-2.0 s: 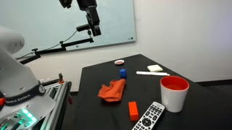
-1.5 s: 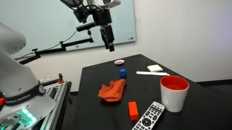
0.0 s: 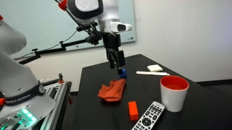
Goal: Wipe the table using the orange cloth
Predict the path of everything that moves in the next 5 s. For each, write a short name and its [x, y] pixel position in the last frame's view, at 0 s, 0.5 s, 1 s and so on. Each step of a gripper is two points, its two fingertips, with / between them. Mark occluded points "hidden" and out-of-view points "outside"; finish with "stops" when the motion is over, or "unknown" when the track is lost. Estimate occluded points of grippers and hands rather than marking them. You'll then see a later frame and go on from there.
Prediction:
orange cloth: [113, 91] [113, 91] [113, 91] [113, 91] [113, 91] [116, 92] [119, 92] [125, 90] [132, 91] [132, 91] [125, 90]
gripper: [121, 74]/[113, 69] [124, 80]/[114, 77] [126, 81]/[114, 79] [123, 84]/[111, 81] [128, 91]/[115, 88] [128, 92]/[120, 90] [128, 91]/[126, 91] [130, 90]/[129, 90] [142, 90]/[140, 90] [141, 92]/[139, 91] [132, 90]/[131, 90]

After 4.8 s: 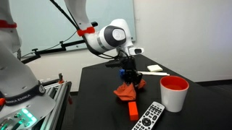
orange cloth: [129, 90] [118, 90] [110, 89] [115, 90] [126, 92] [126, 91] [123, 90] [120, 89] [121, 87] [126, 84] [121, 88]
gripper: [137, 91]/[135, 90] [126, 90]/[124, 90] [116, 89]/[115, 89] [120, 89]/[118, 89] [137, 93]/[135, 93] [133, 91]/[132, 91] [126, 89]/[124, 89] [118, 88]/[116, 88] [130, 85]/[129, 85] [134, 81]/[132, 81] [125, 90]/[124, 90]

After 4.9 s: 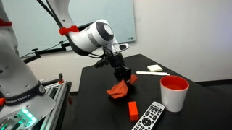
orange cloth: [122, 87] [117, 90] [113, 93] [109, 95] [113, 95] [114, 95] [112, 93] [110, 92] stops
gripper: [129, 86]/[128, 86] [117, 94]/[115, 95] [112, 91]/[111, 91] [118, 94]/[117, 95] [126, 98]/[124, 98] [120, 94]/[118, 94] [115, 90]/[113, 90] [119, 84]/[113, 86] [119, 75]/[111, 75] [121, 57]/[114, 56] [120, 50]/[114, 49]

